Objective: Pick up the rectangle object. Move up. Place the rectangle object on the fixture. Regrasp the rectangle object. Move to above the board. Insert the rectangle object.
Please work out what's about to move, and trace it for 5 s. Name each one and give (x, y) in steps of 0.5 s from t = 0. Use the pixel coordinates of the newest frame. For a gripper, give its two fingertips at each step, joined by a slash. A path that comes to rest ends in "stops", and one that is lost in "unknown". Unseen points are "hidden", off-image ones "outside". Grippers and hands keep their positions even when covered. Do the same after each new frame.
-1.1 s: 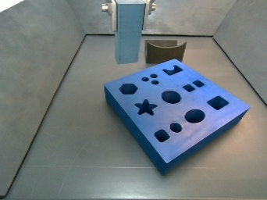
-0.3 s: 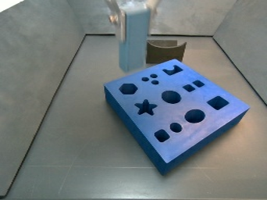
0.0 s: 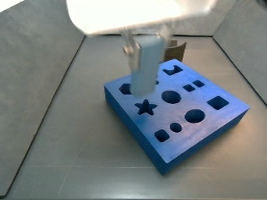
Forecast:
light blue rectangular block: (146, 66) (165, 75) (183, 75) (197, 92) (208, 92) (223, 85) (238, 79) (254, 73) (250, 73) (240, 76) (226, 82)
gripper: (156, 62)/(138, 68) (174, 70)/(157, 77) (191, 70)/(174, 76) (198, 91)/(185, 98) (215, 88)/(204, 95) (228, 78)/(219, 84) (244, 75)/(235, 81) (261, 67)/(253, 74) (260, 68)/(251, 75) (246, 67)/(237, 74) (230, 77)/(221, 85)

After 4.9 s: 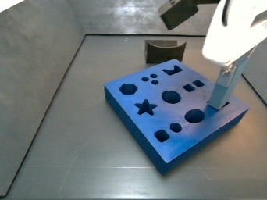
light blue rectangular block: (228, 82) (220, 82) (221, 81) (221, 80) (227, 81) (227, 81) (228, 83) (229, 85) (230, 87) (225, 94) (222, 101)
gripper: (235, 75)/(225, 83) (227, 77)/(217, 84) (227, 77)/(218, 83) (227, 76)/(218, 82) (232, 76)/(222, 82) (233, 77)/(223, 83) (234, 78)/(224, 86) (235, 80)/(225, 87) (236, 81)/(225, 88) (231, 90)/(221, 98) (229, 96)/(218, 103)

